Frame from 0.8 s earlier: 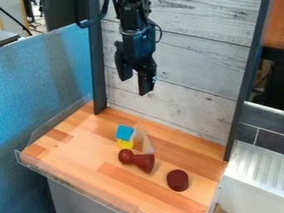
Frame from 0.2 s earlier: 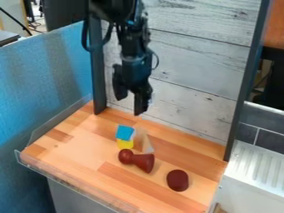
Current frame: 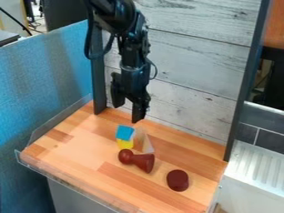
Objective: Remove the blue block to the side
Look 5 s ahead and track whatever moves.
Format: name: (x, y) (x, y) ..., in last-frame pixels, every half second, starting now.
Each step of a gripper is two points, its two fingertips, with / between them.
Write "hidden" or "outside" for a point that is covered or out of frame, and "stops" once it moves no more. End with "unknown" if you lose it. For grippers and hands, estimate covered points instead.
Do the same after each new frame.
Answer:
blue block: (125, 133) (125, 133) (125, 133) (124, 133) (122, 132) (120, 132) (127, 132) (149, 132) (164, 148) (177, 168) (176, 173)
black robot gripper: (118, 106)/(135, 122) (113, 120)/(131, 133) (113, 125)/(132, 135) (112, 127)/(131, 137) (112, 131)/(129, 139) (112, 133)/(127, 140) (120, 133)/(135, 140) (142, 133)/(157, 142) (158, 149)/(172, 160) (170, 168)/(185, 180) (170, 172)/(185, 185)

